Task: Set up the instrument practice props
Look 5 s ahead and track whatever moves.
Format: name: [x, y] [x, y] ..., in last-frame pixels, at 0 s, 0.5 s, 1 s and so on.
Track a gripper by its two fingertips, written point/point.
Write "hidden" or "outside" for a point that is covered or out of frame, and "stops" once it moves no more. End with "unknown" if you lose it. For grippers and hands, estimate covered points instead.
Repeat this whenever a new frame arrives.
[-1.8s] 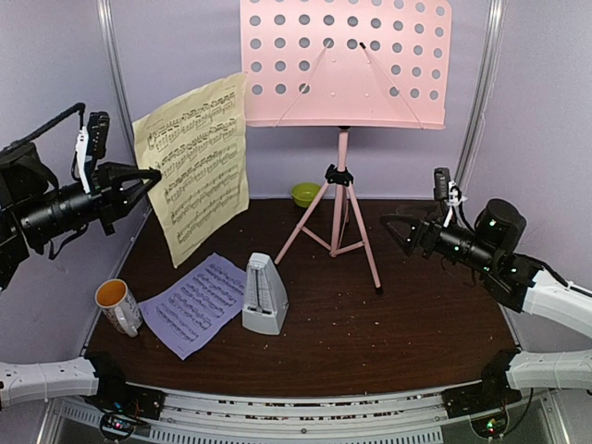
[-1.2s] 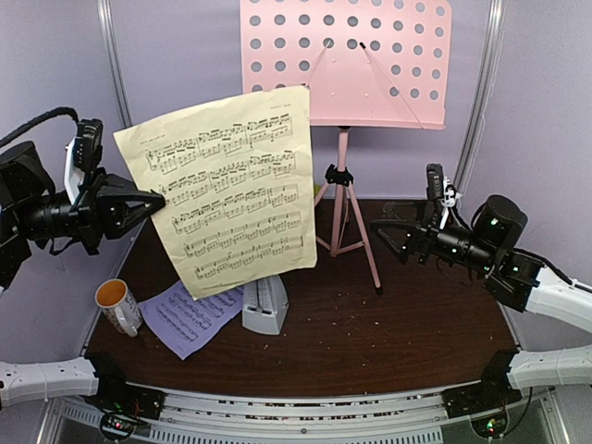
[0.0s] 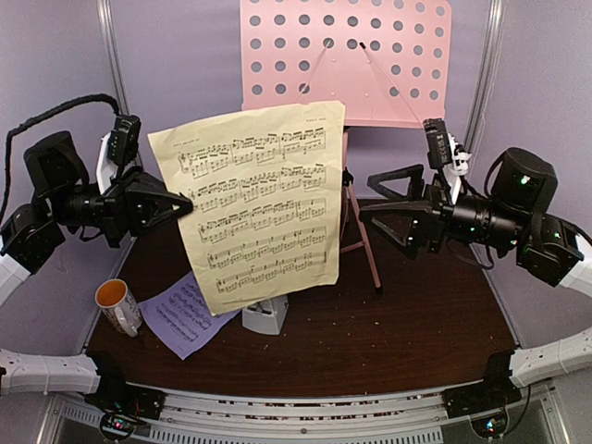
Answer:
yellow sheet music: [258, 204] [262, 201] [273, 199] [324, 171] [374, 128] [394, 110] [379, 146] [351, 148] [346, 113] [367, 127] [387, 88]
robot's left gripper: [192, 204]/[191, 204] [190, 200]/[190, 201] [199, 196]/[198, 196] [209, 156]/[210, 164] [225, 93]/[237, 100] [238, 99]/[269, 140] [280, 108]/[307, 170] [293, 112]/[294, 113] [293, 89]/[293, 89] [314, 100]/[316, 101] [278, 49]/[297, 57]
robot's right gripper: [361, 213]/[369, 181] [331, 215]/[344, 186] [327, 194]/[328, 193] [376, 148]/[376, 148] [437, 58]/[437, 58] [451, 53]/[451, 53] [412, 111]/[412, 111] [398, 136]/[397, 137] [412, 118]/[411, 114] [406, 99]/[406, 99] [431, 42]/[431, 42]

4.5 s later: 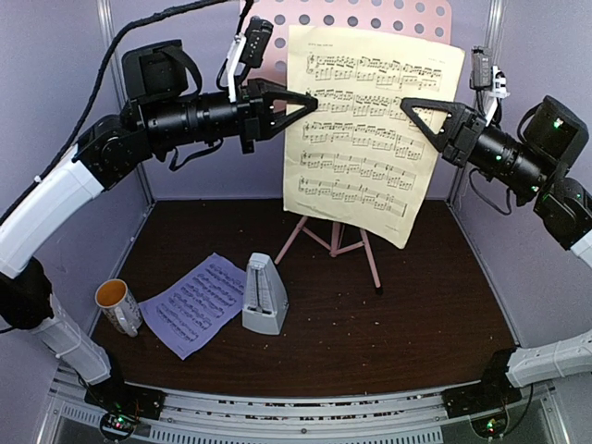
yellow sheet music: [365, 130] [385, 91] [395, 75] [394, 71] [392, 68] [391, 66] [387, 65] [383, 65] [391, 58] [386, 51] [346, 48]
robot's left gripper: [315, 103]/[315, 103] [280, 54]/[299, 62] [296, 57]/[318, 67] [303, 66]/[320, 75] [309, 74]/[312, 76] [303, 76]/[303, 77] [302, 74]/[303, 75] [299, 79]/[299, 79] [293, 70]/[293, 70] [303, 68]/[303, 68] [310, 69]/[311, 69]
robot's right gripper: [404, 101]/[404, 101] [432, 47]/[432, 47] [430, 46]/[430, 46] [427, 43]/[427, 43] [428, 42]/[428, 42] [429, 42]/[429, 42] [429, 41]/[429, 42] [423, 47]/[423, 47] [433, 39]/[433, 39] [424, 31]/[424, 31] [378, 20]/[378, 20]

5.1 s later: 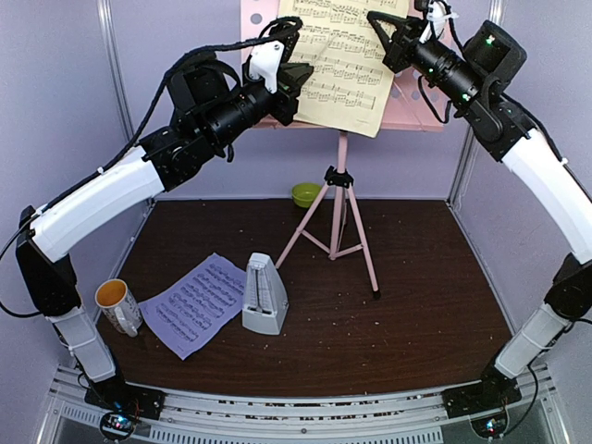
yellow sheet music: [340, 48] [309, 44] [305, 49] [299, 47] stops
robot's left gripper: [311, 69]/[312, 69] [312, 69]/[313, 70] [312, 69]/[313, 70] [304, 62]/[324, 76] [277, 53]/[308, 73] [218, 110]/[248, 124] [208, 168]/[233, 174] [198, 212]/[223, 212] [175, 242]/[203, 236] [153, 270]/[184, 263] [143, 285]/[175, 285]
robot's right gripper: [372, 15]/[372, 15] [347, 6]/[347, 6] [337, 13]/[341, 10] [335, 11]/[353, 1] [346, 12]/[380, 2] [409, 65]/[439, 64] [366, 207]/[395, 202] [344, 239]/[364, 234] [345, 242]/[359, 240] [346, 244]/[363, 241] [352, 233]/[371, 230]

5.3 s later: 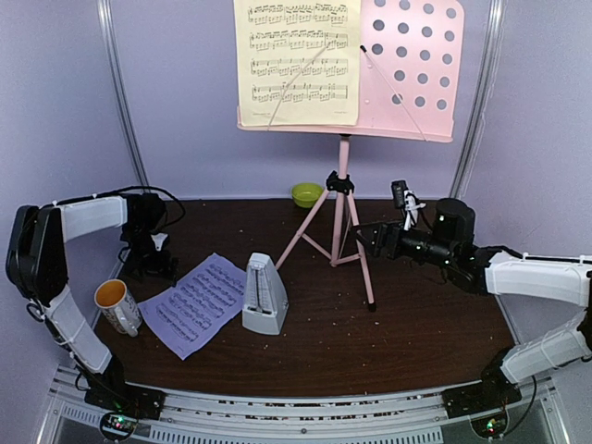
purple sheet music: [196, 304] [196, 304] [196, 304] [202, 303] [206, 288] [199, 248] [197, 228] [208, 217] [226, 221] [242, 229] [270, 260]
robot's left gripper: [144, 281]/[175, 285] [146, 291]/[174, 297] [147, 301]/[174, 308] [160, 306]/[172, 308] [170, 300]/[170, 300] [169, 262]/[169, 262] [168, 239]/[168, 239] [169, 241]/[169, 241] [172, 258]/[172, 258] [175, 269]/[175, 269] [211, 297]/[211, 297]
robot's right gripper: [352, 229]/[371, 226] [356, 226]/[373, 222] [361, 223]/[376, 218] [361, 222]/[377, 217] [364, 219]/[379, 214] [376, 230]/[390, 222] [377, 245]/[390, 233] [374, 254]/[386, 235] [374, 249]/[385, 230] [374, 241]/[385, 220] [393, 233]/[404, 195]

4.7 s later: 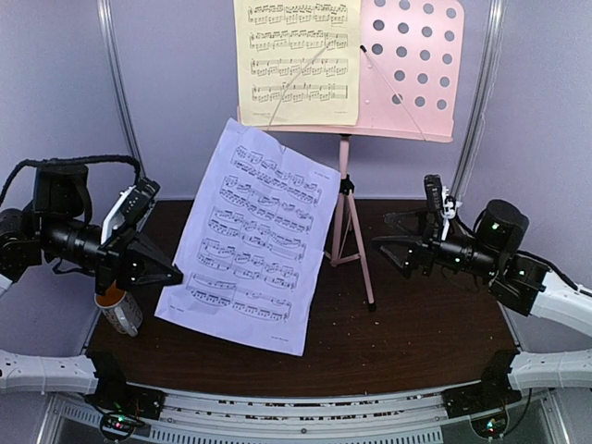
purple sheet music: [253, 237] [283, 280] [312, 321] [312, 327] [313, 333] [325, 284] [360, 217] [360, 186] [340, 173] [340, 164] [353, 213]
robot's left gripper: [184, 276]/[184, 277] [231, 312]/[231, 312] [258, 323]/[258, 323] [259, 322]/[259, 322] [259, 320]/[259, 320] [244, 273]/[246, 307] [223, 209]/[246, 254] [261, 172]/[289, 211] [268, 141]/[275, 155] [283, 130]/[284, 131] [324, 178]/[325, 178]
robot's right gripper: [373, 243]/[385, 219] [397, 249]/[403, 200] [363, 294]/[368, 242] [339, 311]/[341, 287] [340, 315]/[341, 303] [363, 271]/[363, 271] [425, 184]/[425, 184] [439, 182]/[439, 182] [437, 193]/[437, 193] [425, 197]/[430, 169] [394, 178]/[407, 160]

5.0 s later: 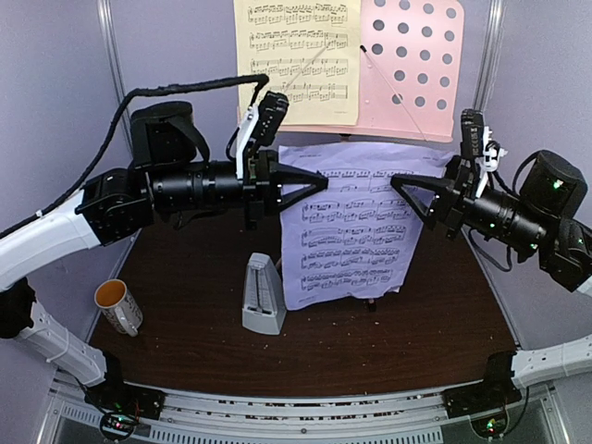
purple sheet music: [354, 216] [368, 197] [365, 190] [335, 131] [302, 80] [295, 64] [298, 62] [298, 62] [303, 55] [330, 57] [356, 60]
robot's left gripper: [325, 181]/[325, 181] [318, 166]/[323, 179] [321, 138]/[322, 138] [283, 53]/[283, 53] [251, 31]/[251, 31] [247, 18]/[247, 18] [249, 16]/[249, 16] [250, 16]/[250, 16] [254, 6]/[255, 6] [290, 7]/[290, 7] [320, 9]/[320, 9]
robot's right gripper: [394, 178]/[405, 162] [415, 153]/[415, 153] [418, 143]/[422, 138] [440, 84]/[462, 86] [379, 78]/[401, 76] [380, 70]/[385, 69] [372, 71]/[386, 68] [379, 75]/[380, 75] stops

